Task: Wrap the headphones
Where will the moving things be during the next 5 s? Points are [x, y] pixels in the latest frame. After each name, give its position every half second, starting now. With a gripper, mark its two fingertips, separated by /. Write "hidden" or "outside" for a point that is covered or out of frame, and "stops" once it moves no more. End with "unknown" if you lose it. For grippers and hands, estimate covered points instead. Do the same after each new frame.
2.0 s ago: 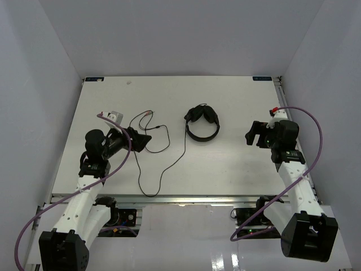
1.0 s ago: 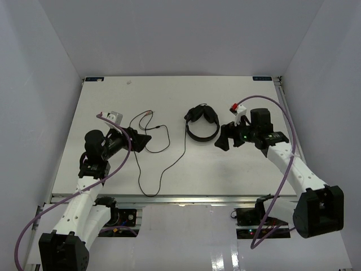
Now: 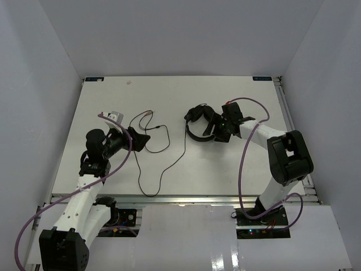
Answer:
black headphones: [202, 121] [201, 121] [201, 121] [205, 123] [205, 127] [205, 127] [206, 131] [206, 118] [203, 110] [205, 106] [211, 98]
thin black headphone cable: [155, 148] [155, 148] [156, 148] [158, 149] [160, 151] [160, 151] [161, 152] [160, 151] [159, 150] [159, 149] [160, 147]
robot's left gripper: [136, 131]/[149, 136] [136, 131]/[149, 136] [135, 130]/[149, 136] [135, 130]/[149, 135] [135, 130]/[149, 135] [135, 130]/[149, 135] [137, 130]/[150, 137] [172, 150]/[181, 163] [190, 151]/[202, 165] [193, 145]/[205, 156] [191, 149]/[202, 159]
robot's right gripper: [204, 134]/[215, 139] [205, 136]/[212, 139] [212, 134]/[217, 135] [223, 130]/[226, 130] [222, 132]/[227, 130] [220, 133]/[225, 131] [223, 131]/[224, 131] [227, 115]/[228, 115] [221, 109]/[222, 109] [221, 107]/[222, 107] [226, 102]/[227, 102]

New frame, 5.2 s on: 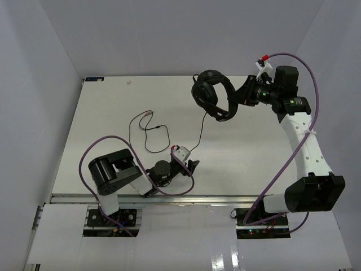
black headphones: [213, 95] [224, 89] [225, 91] [220, 107] [205, 143] [198, 163] [195, 153] [195, 133] [195, 121] [199, 108] [202, 96]
thin black headphone cable: [160, 146] [163, 143] [165, 141] [166, 137] [166, 135] [167, 137] [166, 133] [167, 129] [169, 128] [175, 125] [180, 123]
robot's left gripper: [189, 152]/[199, 160] [184, 157]/[192, 163] [188, 159]/[188, 159] [182, 137]/[182, 137] [174, 121]/[174, 121] [175, 109]/[175, 109] [170, 108]/[170, 108] [177, 121]/[177, 121] [193, 134]/[193, 134] [200, 141]/[202, 144] [202, 153]/[204, 155]
robot's right gripper: [228, 97]/[229, 97] [238, 92]/[239, 92] [240, 91]/[241, 91] [229, 101]/[230, 101] [217, 124]/[218, 123] [202, 149]/[202, 148] [206, 135]/[207, 133] [214, 109]/[215, 108] [212, 104]/[213, 104] [223, 95]/[224, 95] [227, 90]/[228, 89]

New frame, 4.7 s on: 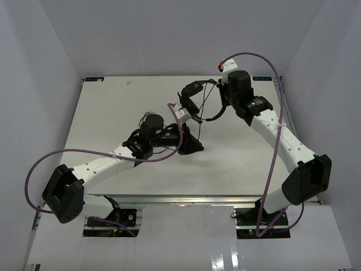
black headphones: [201, 100] [202, 94] [210, 90] [210, 97] [210, 117] [210, 143] [203, 161] [198, 157] [197, 140] [201, 111] [201, 113]
thin black headphone cable: [178, 123] [181, 123] [184, 121] [183, 122] [184, 127] [185, 136] [184, 137] [181, 132] [182, 126] [185, 121] [186, 123]
robot's left gripper: [202, 145]/[204, 148] [203, 153]/[205, 156] [198, 156]/[199, 157] [190, 145]/[191, 147] [175, 130]/[176, 131] [169, 110]/[171, 111] [167, 99]/[168, 99] [165, 92]/[166, 93] [166, 94]/[167, 95] [181, 110]/[181, 110] [191, 105]/[192, 105]
robot's right gripper: [224, 94]/[225, 93] [226, 89]/[227, 89] [231, 87]/[232, 86] [229, 90]/[230, 89] [226, 100]/[227, 99] [221, 126]/[222, 125] [215, 139]/[215, 138] [209, 137]/[210, 136] [213, 122]/[213, 121] [223, 95]/[224, 95] [221, 104]/[222, 103]

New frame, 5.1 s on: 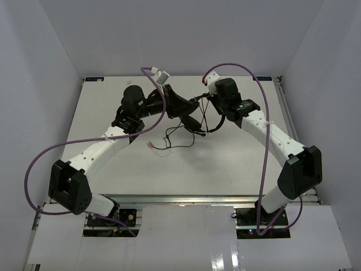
black headphones: [201, 115] [202, 100] [201, 90] [201, 87] [208, 83] [209, 90] [208, 101] [205, 118] [201, 135] [200, 131] [197, 125]
thin black headphone cable: [186, 123] [190, 121] [199, 121] [201, 120] [202, 118] [201, 118] [200, 118] [198, 123] [197, 133] [196, 133] [193, 130]
robot's left gripper: [196, 106]/[196, 106] [211, 122]/[211, 122] [213, 141]/[214, 142] [208, 145]/[209, 147] [200, 145]/[202, 146] [189, 134]/[190, 134] [187, 121]/[188, 121] [176, 106]/[181, 107] [178, 98]/[184, 99] [167, 129]/[178, 139] [192, 162]/[201, 177]
robot's right gripper: [220, 103]/[221, 103] [221, 93]/[223, 93] [223, 86]/[224, 85] [222, 85]/[223, 85] [230, 81]/[231, 81] [232, 84]/[233, 84] [227, 91]/[228, 91] [222, 108]/[223, 107] [216, 121]/[217, 121] [214, 118]/[215, 118] [211, 114]/[212, 113]

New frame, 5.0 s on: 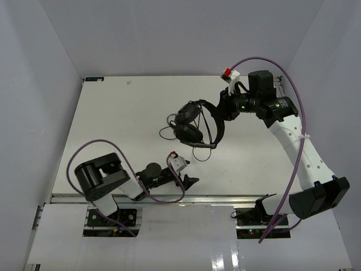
black headphones: [197, 125] [197, 125] [197, 125] [197, 125] [197, 125] [201, 126] [202, 145] [197, 152] [202, 148] [203, 115] [199, 102]
thin black headphone cable: [193, 130] [193, 130] [193, 130] [193, 129] [192, 129] [196, 125] [194, 136] [193, 137] [187, 135] [194, 123] [199, 117]
robot's left gripper: [190, 162]/[199, 177] [197, 151]/[208, 165] [187, 158]/[198, 172] [204, 149]/[211, 157] [198, 145]/[199, 145] [191, 142]/[192, 142] [186, 122]/[187, 122] [183, 99]/[184, 99] [181, 99]/[181, 100] [186, 103]/[186, 104] [204, 118]/[204, 119]
robot's right gripper: [211, 114]/[212, 113] [212, 115]/[212, 114] [211, 115]/[212, 114] [211, 115]/[212, 114] [212, 115]/[212, 114] [213, 114]/[214, 113] [214, 126]/[215, 125] [208, 134]/[208, 133] [216, 130]/[216, 129] [222, 106]/[223, 106] [218, 94]/[219, 93]

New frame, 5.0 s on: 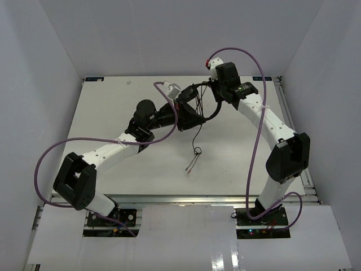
black headphones: [199, 102] [198, 95] [199, 81] [197, 83] [196, 84] [200, 84] [201, 85] [199, 88] [198, 99] [202, 121] [202, 143]
thin black headphone cable: [199, 116] [203, 115] [205, 108] [202, 105] [202, 105] [200, 106] [198, 107] [197, 108] [194, 116] [201, 119] [202, 131]
robot's left gripper: [206, 119]/[206, 120] [213, 126]/[214, 127] [204, 138]/[208, 142] [201, 127]/[212, 140] [205, 117]/[215, 125] [200, 127]/[200, 127] [194, 129]/[194, 129] [204, 136]/[204, 136] [193, 123]/[193, 123] [189, 116]/[193, 119] [186, 108]/[192, 111]
robot's right gripper: [218, 94]/[219, 94] [216, 93]/[217, 92] [220, 79]/[221, 79] [218, 81]/[219, 81] [217, 81]/[219, 81] [219, 83]/[220, 83] [223, 82]/[224, 82] [222, 84]/[223, 84] [218, 93]/[219, 93] [214, 107]/[214, 106] [213, 129]/[213, 128]

